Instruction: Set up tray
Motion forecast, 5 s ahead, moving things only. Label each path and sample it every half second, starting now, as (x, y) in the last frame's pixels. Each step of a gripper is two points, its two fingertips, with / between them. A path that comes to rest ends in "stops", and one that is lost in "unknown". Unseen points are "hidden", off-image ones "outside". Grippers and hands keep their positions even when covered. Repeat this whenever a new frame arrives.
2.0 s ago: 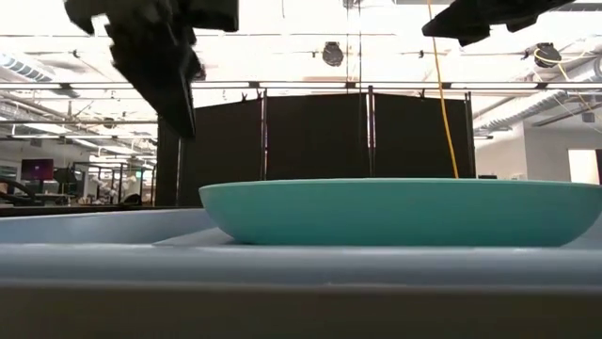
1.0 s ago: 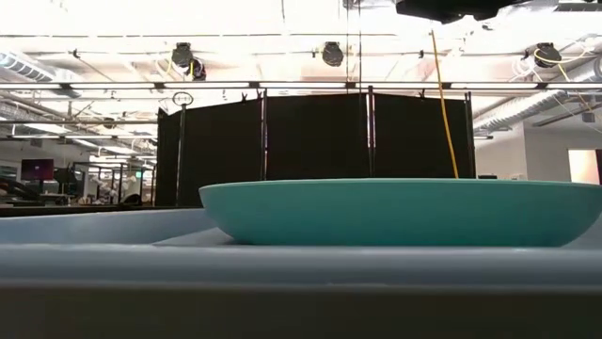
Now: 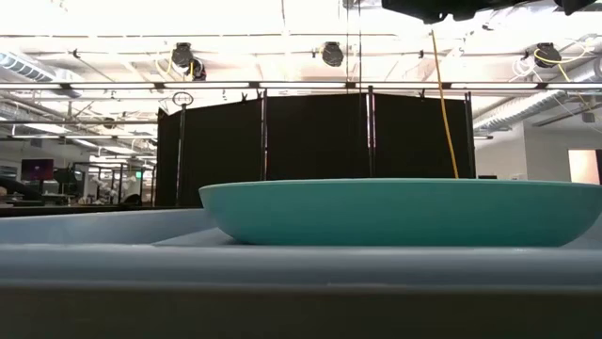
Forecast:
blue bowl: hidden hidden hidden hidden (5, 149) (35, 94) (154, 78) (252, 82) (299, 100) (324, 135) (346, 118)
left gripper: outside outside outside outside outside (9, 24)/(15, 21) (147, 39)/(151, 35) (252, 45)/(254, 41) (295, 58)/(297, 55) (315, 103)/(318, 98) (331, 80)/(333, 75)
right gripper: (382, 2)/(383, 8) (382, 3)/(383, 8) (382, 2)/(383, 8) (382, 2)/(383, 8) (382, 2)/(383, 8) (383, 4)/(384, 10) (383, 5)/(384, 11) (384, 8)/(385, 14) (384, 9)/(386, 16) (385, 11)/(387, 18) (388, 21)/(389, 27)

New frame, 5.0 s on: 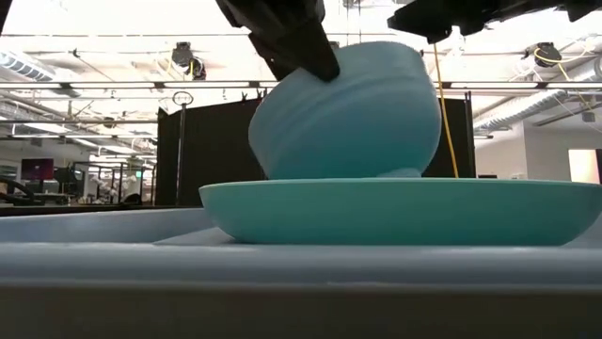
blue bowl: (346, 118) (352, 126) (357, 133) (363, 141) (382, 147) (401, 153) stops
left gripper: (331, 80)/(333, 75) (336, 86)/(337, 81) (342, 91)/(342, 87) (347, 97)/(346, 92) (343, 80)/(340, 79) (339, 63)/(333, 65) (271, 98)/(272, 96) (223, 98)/(226, 94) (208, 87)/(211, 80) (214, 79)/(216, 71) (215, 80)/(218, 72)
right gripper: (388, 21)/(389, 27) (388, 21)/(389, 28) (388, 21)/(389, 28) (388, 22)/(389, 28) (388, 22)/(389, 28) (388, 22)/(389, 28) (388, 28)/(389, 34) (390, 56)/(392, 61) (413, 120)/(417, 125) (458, 176)/(464, 178) (478, 205)/(491, 205)

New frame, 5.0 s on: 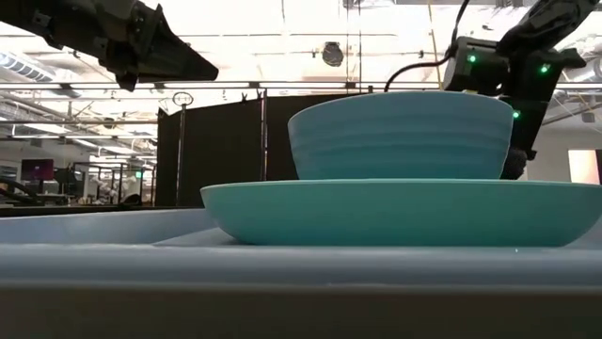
right gripper: (478, 205)/(491, 205) (480, 215)/(499, 213) (480, 216)/(496, 215) (480, 218)/(491, 217) (483, 218)/(487, 218) (477, 214)/(482, 214) (471, 187)/(475, 188) (465, 160)/(469, 162) (445, 146)/(449, 148) (413, 156)/(418, 157) (392, 153)/(400, 155)

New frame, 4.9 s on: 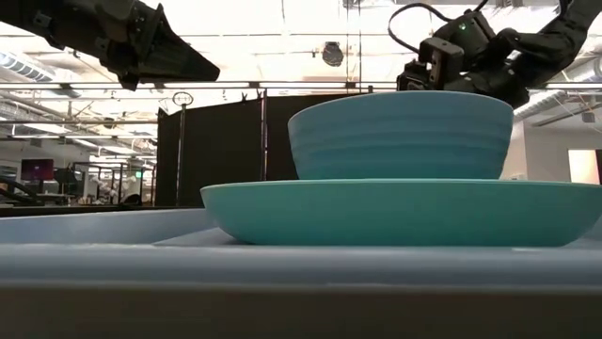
left gripper: (217, 80)/(220, 72) (219, 82)/(222, 74) (221, 85)/(224, 76) (236, 90)/(240, 84) (253, 125)/(256, 120) (261, 141)/(264, 136) (274, 163)/(277, 158) (296, 181)/(302, 172) (302, 186)/(312, 177) (305, 190)/(319, 180) (306, 191)/(322, 182)
right gripper: (395, 160)/(403, 162) (381, 124)/(388, 127) (368, 89)/(374, 92) (386, 96)/(399, 102) (400, 113)/(413, 117) (402, 133)/(415, 136) (403, 142)/(416, 145) (403, 145)/(416, 147) (404, 146)/(417, 149) stops

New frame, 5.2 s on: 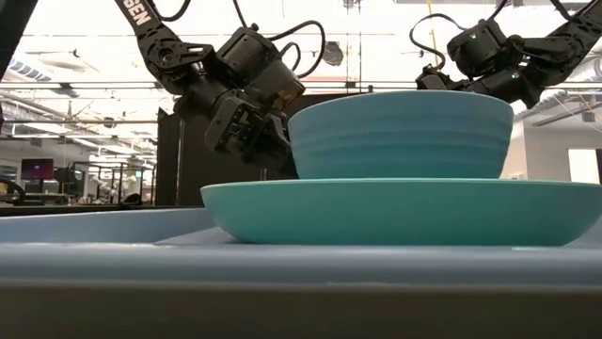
left gripper: (306, 191)/(322, 182) (313, 189)/(320, 184) (316, 189)/(319, 185) (314, 195)/(318, 191) (311, 206)/(316, 202) (304, 202)/(310, 199) (280, 199)/(287, 196) (256, 196)/(265, 193) (244, 202)/(254, 199) (238, 200)/(250, 197) (245, 166)/(253, 161)
right gripper: (405, 149)/(419, 152) (405, 149)/(419, 152) (405, 149)/(419, 152) (405, 149)/(419, 152) (405, 149)/(419, 152) (406, 150)/(419, 153) (406, 152)/(420, 155) (407, 155)/(420, 158) (407, 170)/(420, 172) (403, 187)/(417, 189) (398, 194)/(411, 196)

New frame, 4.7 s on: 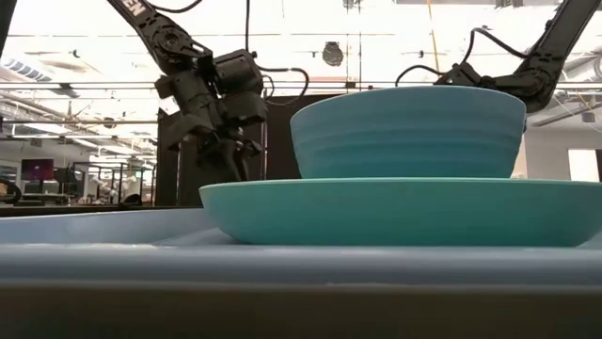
left gripper: (235, 193)/(247, 188) (254, 142)/(259, 137) (256, 139)/(261, 135) (256, 135)/(261, 130) stops
right gripper: (402, 192)/(415, 194) (395, 196)/(408, 198) (380, 205)/(393, 207) (376, 212)/(388, 213) (377, 212)/(384, 213) (377, 213)/(382, 214) (375, 207)/(379, 208) (374, 203)/(379, 204) stops

